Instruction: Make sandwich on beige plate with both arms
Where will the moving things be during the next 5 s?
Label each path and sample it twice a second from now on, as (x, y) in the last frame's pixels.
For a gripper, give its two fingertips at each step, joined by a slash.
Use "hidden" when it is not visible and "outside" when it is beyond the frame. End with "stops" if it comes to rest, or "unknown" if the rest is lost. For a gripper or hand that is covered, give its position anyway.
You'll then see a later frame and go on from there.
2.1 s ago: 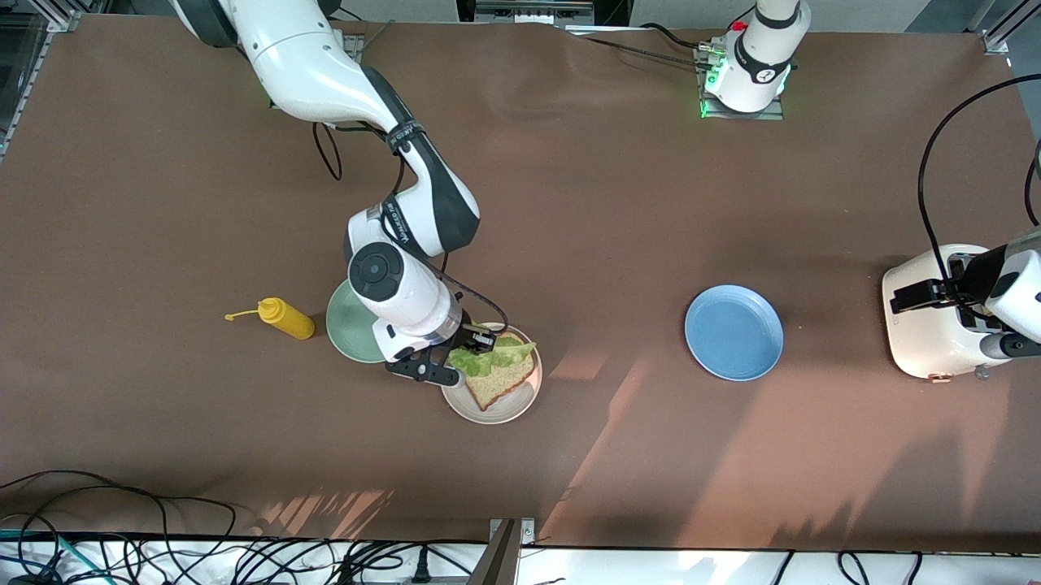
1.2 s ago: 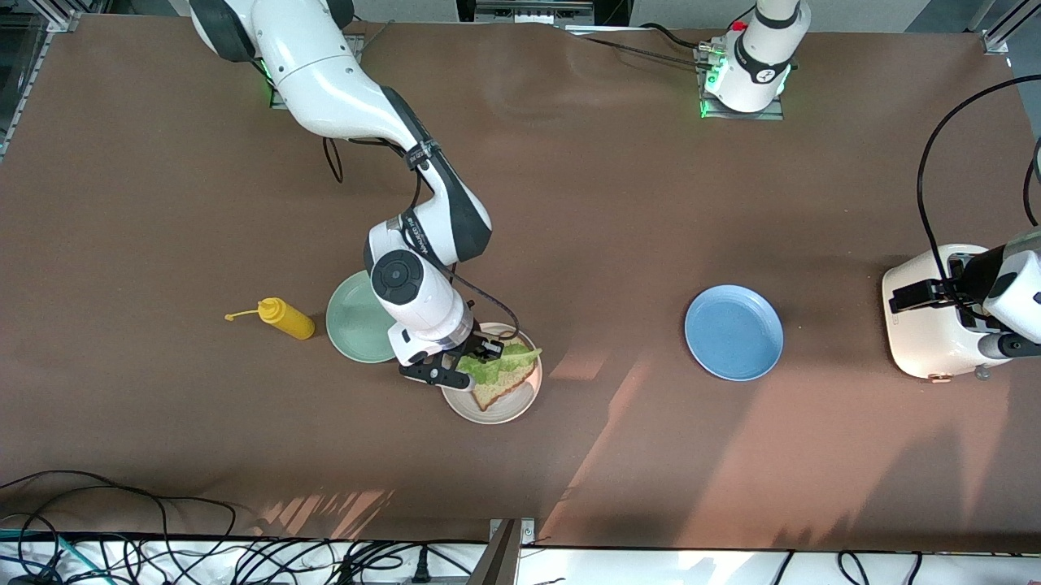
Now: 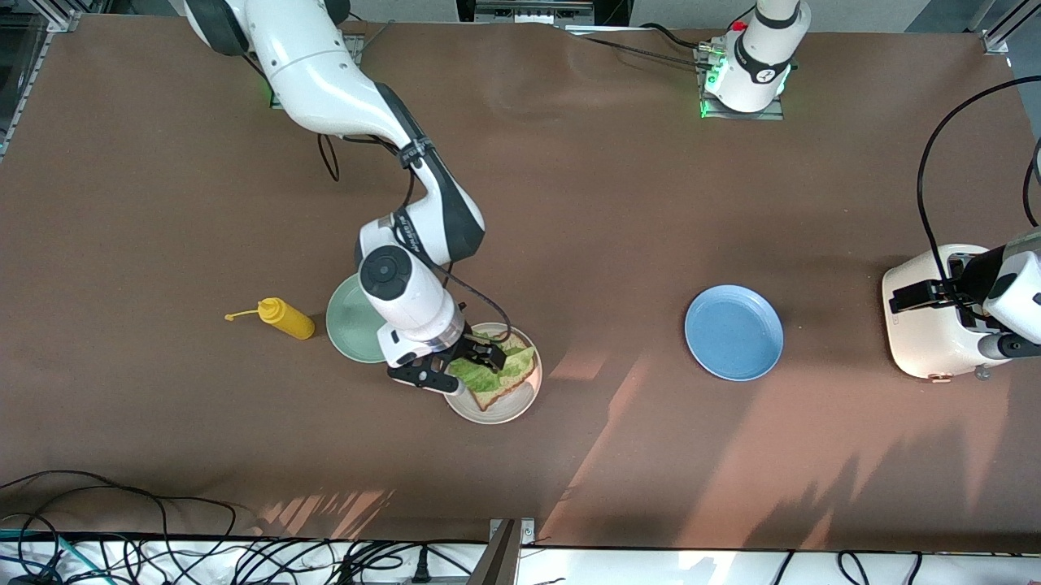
robot's right gripper: (451, 358)/(493, 368) (371, 327)/(418, 328) (276, 284)/(319, 260) (200, 280)/(228, 236) (176, 292)/(190, 244) (219, 323)/(222, 279) (245, 335)/(247, 291) (283, 341)/(286, 299) (299, 342)/(300, 307) (300, 342)/(301, 324) (290, 343)/(293, 328)

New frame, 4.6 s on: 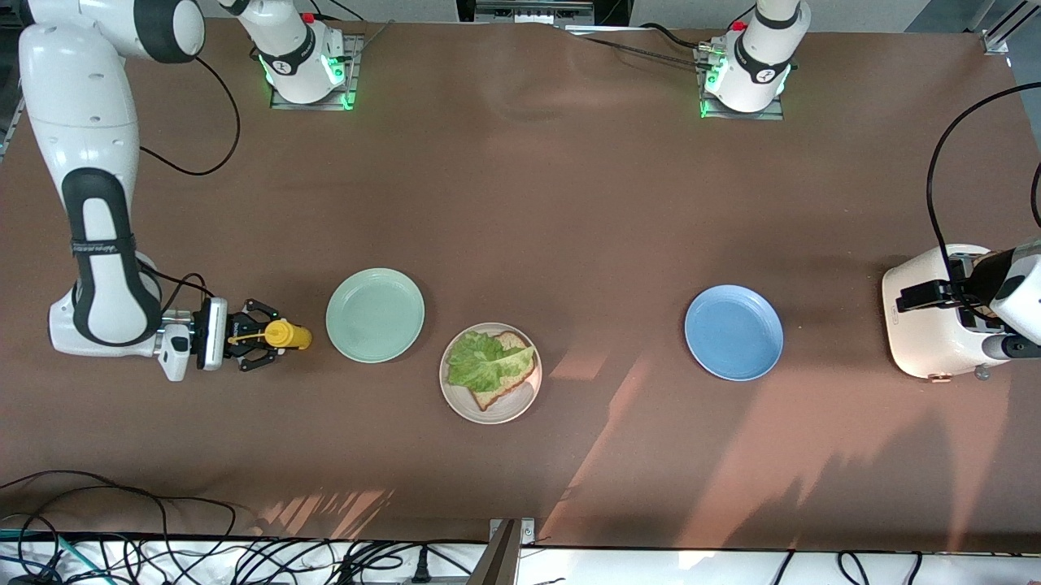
yellow mustard bottle: (285, 335) (297, 336) (359, 329) (394, 312) (402, 316) (405, 326) (402, 330) (382, 332) (330, 333) (285, 333) (282, 331)
robot's left gripper: (900, 305)/(959, 303) (898, 306)/(956, 304) (897, 306)/(955, 304) (897, 307)/(955, 305) (899, 307)/(957, 305) (899, 307)/(957, 305) (898, 307)/(957, 305) (901, 307)/(959, 305) (964, 295)/(1024, 296) (1006, 278)/outside (997, 279)/outside
robot's right gripper: (297, 345)/(299, 327) (290, 337)/(294, 324) (327, 323)/(333, 309) (363, 307)/(369, 294) (383, 311)/(388, 299) (387, 326)/(392, 314) (387, 328)/(392, 316) (343, 333)/(349, 320) (306, 331)/(310, 316) (277, 334)/(277, 320) (291, 339)/(291, 326)

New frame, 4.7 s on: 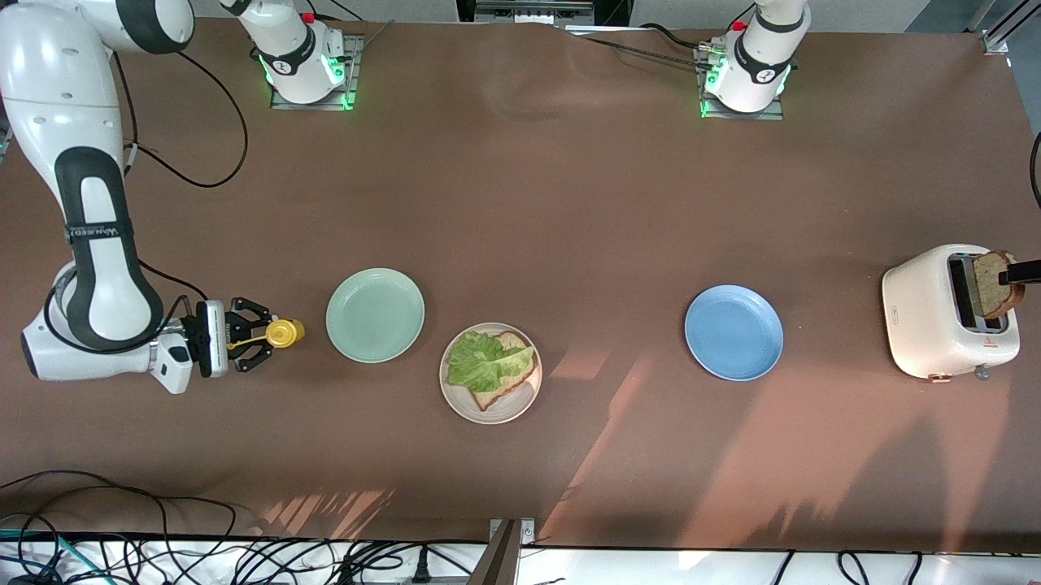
toasted bread slice: (994, 284) (996, 284) (998, 284) (1002, 285) (1007, 284) (931, 282) (760, 322) (616, 362) (538, 379) (491, 372) (481, 369)
robot's left gripper: (1004, 279)/outside (992, 279)/outside (996, 280)/(1022, 282) (1013, 281)/(1021, 281) outside (960, 265)/(964, 264) (772, 302)/(776, 300) (631, 351)/(634, 349) (542, 366)/(546, 364) (494, 354)/(497, 352) (493, 352)/(497, 351)
robot's right gripper: (290, 336)/(289, 322) (294, 340)/(294, 327) (299, 339)/(298, 323) (293, 350)/(291, 308) (252, 350)/(251, 308) (156, 337)/(165, 291) (102, 310)/(138, 269) (88, 267)/(141, 247) (76, 234)/(137, 230) stops

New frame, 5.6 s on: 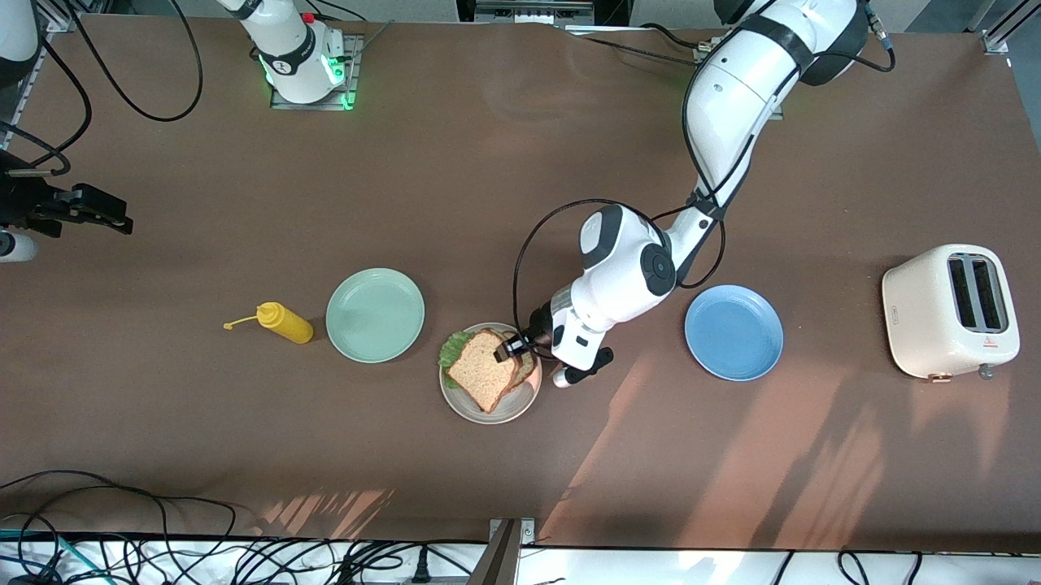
toasted bread slice: (483, 370) (495, 374) (505, 374) stops
robot's left gripper: (495, 356)/(504, 352) (499, 370)/(525, 357) (495, 349)/(531, 335) (503, 327)/(541, 314) (575, 324)/(618, 309) (675, 313)/(729, 296) (790, 322)/(851, 314) (851, 320)/(915, 320) stops

